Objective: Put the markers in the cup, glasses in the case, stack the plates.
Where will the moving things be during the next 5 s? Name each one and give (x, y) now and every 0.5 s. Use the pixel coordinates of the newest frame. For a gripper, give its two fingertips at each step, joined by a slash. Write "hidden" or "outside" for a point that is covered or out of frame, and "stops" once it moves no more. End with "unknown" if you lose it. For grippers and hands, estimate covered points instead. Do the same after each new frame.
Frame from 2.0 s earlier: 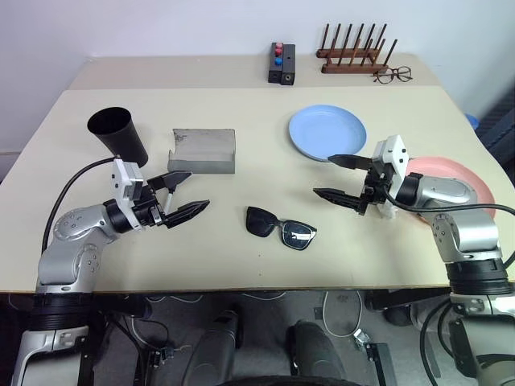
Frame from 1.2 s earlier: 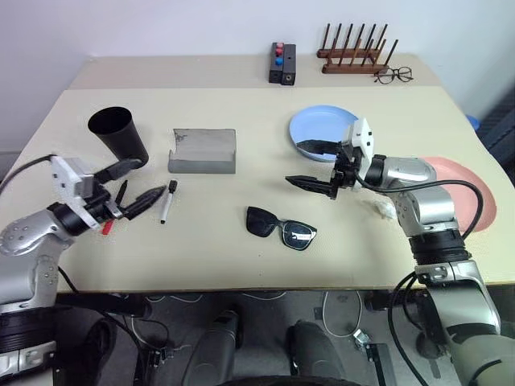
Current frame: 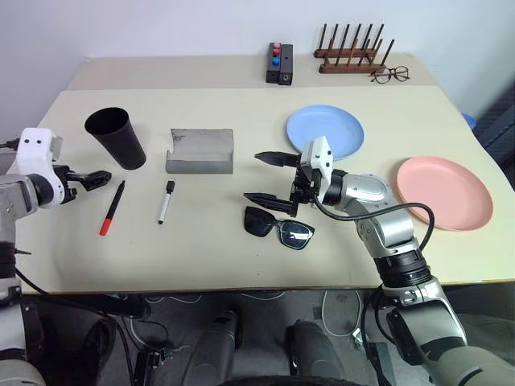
black marker with red cap: (113, 208) (113, 208) (113, 208) (116, 205) (137, 193) (162, 151) (87, 56) (80, 83) hidden hidden hidden
left gripper: (108, 174)/(112, 175) (114, 180)/(117, 182) (121, 186)/(123, 189) (123, 187)/(125, 191) (144, 176)/(147, 179) (163, 137)/(167, 139) (75, 35)/(84, 37) (67, 65)/(76, 66) (61, 69)/(96, 71) (91, 80)/(125, 85) (172, 148)/(179, 150)
right gripper: (254, 155)/(243, 194) (255, 157)/(243, 195) (256, 160)/(244, 197) (256, 161)/(244, 198) (257, 161)/(245, 198) (257, 162)/(245, 199) (258, 160)/(246, 197) (260, 160)/(248, 198) (263, 153)/(250, 189) (272, 142)/(256, 176) (283, 141)/(268, 175)

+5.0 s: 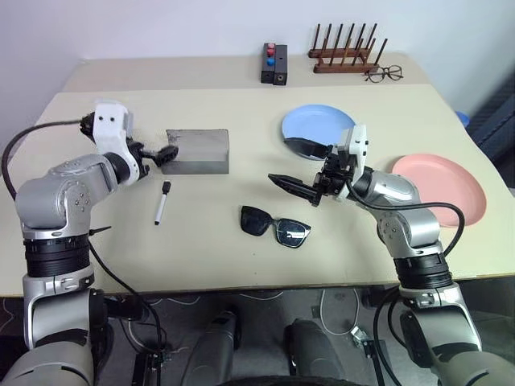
white marker with black cap: (166, 202) (166, 202) (166, 202) (166, 202) (138, 159) (109, 105) (87, 67) (94, 95) (98, 109) (102, 124) (105, 133)
left gripper: (172, 148)/(179, 150) (180, 179)/(186, 182) (184, 179)/(189, 183) (173, 179)/(176, 182) (142, 131)/(146, 134) (105, 70)/(111, 72) (74, 26)/(82, 28) (80, 64)/(89, 66) (119, 92)/(132, 102) (158, 119)/(175, 138) (183, 151)/(200, 170)
right gripper: (283, 141)/(268, 175) (278, 141)/(263, 176) (280, 142)/(263, 177) (281, 146)/(265, 179) (283, 141)/(267, 173) (286, 135)/(270, 165) (288, 129)/(272, 158) (290, 130)/(273, 160) (296, 132)/(279, 162) (301, 135)/(285, 164) (304, 135)/(287, 165)

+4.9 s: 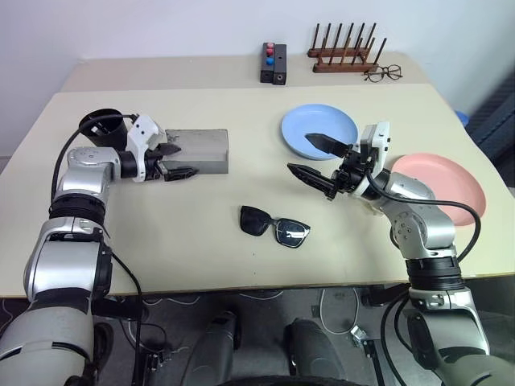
grey glasses case: (200, 152) (198, 156) (197, 160) (187, 180) (181, 198) (178, 207) (191, 191) (197, 193) stops
left gripper: (182, 149)/(200, 170) (188, 159)/(200, 174) (194, 170)/(201, 178) (183, 196)/(187, 201) (173, 217)/(177, 223) (167, 226)/(170, 233) (182, 208)/(185, 215) (194, 204)/(190, 223) (234, 194)/(224, 221) (282, 182)/(267, 216) (283, 202)/(270, 230)
right gripper: (304, 135)/(287, 164) (302, 136)/(285, 166) (300, 138)/(282, 169) (301, 150)/(285, 183) (301, 169)/(291, 207) (301, 183)/(295, 226) (301, 183)/(294, 225) (301, 182)/(293, 223) (315, 186)/(306, 225) (332, 191)/(323, 228) (331, 189)/(321, 226)

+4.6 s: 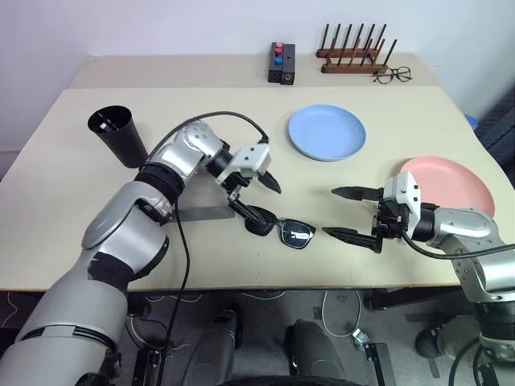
grey glasses case: (197, 195) (197, 195) (197, 195) (197, 195) (197, 195) (197, 195) (197, 197) (198, 199) (197, 203) stops
black sunglasses: (278, 227) (278, 227) (278, 227) (274, 215) (268, 195) (261, 175) (227, 185) (202, 203) (197, 209) (199, 207) (200, 212)
left gripper: (281, 193)/(266, 224) (284, 205)/(271, 231) (287, 216)/(275, 238) (281, 209)/(275, 222) (273, 190)/(269, 199) (265, 170)/(263, 176) (231, 182)/(231, 188) (206, 200)/(208, 207) (201, 206)/(202, 217) (203, 202)/(204, 230) (207, 206)/(203, 234)
right gripper: (331, 191)/(322, 228) (331, 188)/(320, 225) (332, 186)/(319, 223) (330, 185)/(317, 222) (327, 184)/(314, 221) (323, 183)/(311, 220) (316, 177)/(302, 213) (307, 168)/(293, 205) stops

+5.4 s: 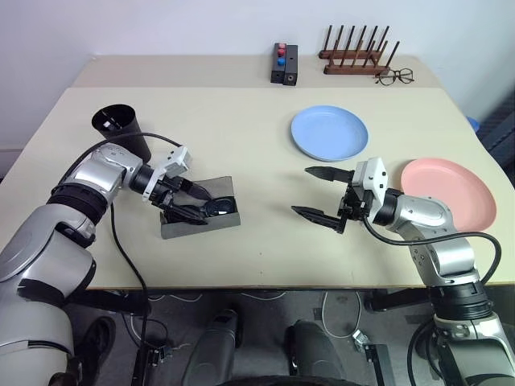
grey glasses case: (199, 207) (199, 207) (199, 207) (199, 207) (199, 210) (199, 215) (198, 218) stops
pink plate: (445, 193) (445, 193) (445, 193) (445, 193) (445, 193) (445, 193) (445, 193) (445, 193) (446, 190) (426, 153) (366, 120)
left gripper: (212, 199)/(208, 223) (211, 192)/(209, 198) (209, 160)/(210, 163) (201, 172)/(203, 175) (201, 182)/(203, 185) (214, 179)/(215, 190) (232, 165)/(233, 189) (251, 151)/(250, 187) (252, 151)/(255, 188) (240, 144)/(251, 177) (226, 131)/(247, 161)
right gripper: (304, 170)/(291, 207) (302, 170)/(289, 208) (301, 170)/(288, 208) (300, 169)/(287, 207) (300, 169)/(287, 207) (328, 168)/(311, 203) (373, 167)/(349, 196) (418, 166)/(387, 189) (425, 194)/(412, 207) (404, 167)/(398, 173) (352, 131)/(341, 142)

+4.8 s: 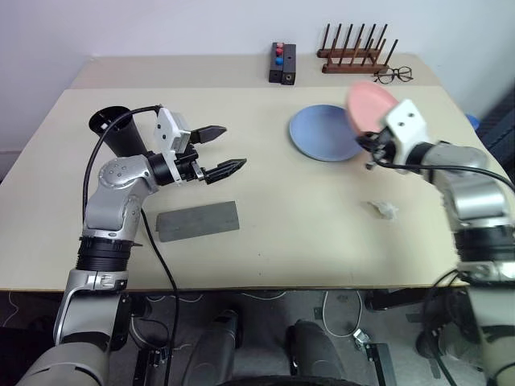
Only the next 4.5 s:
pink plate: (380, 116) (346, 126) (326, 132) stops
crumpled white tissue: (384, 209) (384, 209) (384, 209) (384, 209) (379, 204) (353, 181) (328, 158) (318, 149) stops
left gripper: (227, 129)/(247, 160) (225, 135)/(248, 162) (227, 150)/(247, 177) (232, 166)/(244, 197) (232, 166)/(243, 198) (226, 166)/(240, 197) (221, 166)/(237, 195) (219, 165)/(237, 193) (208, 164)/(226, 193) (166, 170)/(186, 199)
right gripper: (363, 134)/(356, 139) (336, 127)/(319, 146) (339, 142)/(318, 167) (375, 183)/(359, 201) (381, 202)/(372, 209) (354, 177)/(347, 182) (327, 152)/(321, 154) (320, 121)/(303, 137) (355, 114)/(331, 140) (389, 133)/(365, 161)

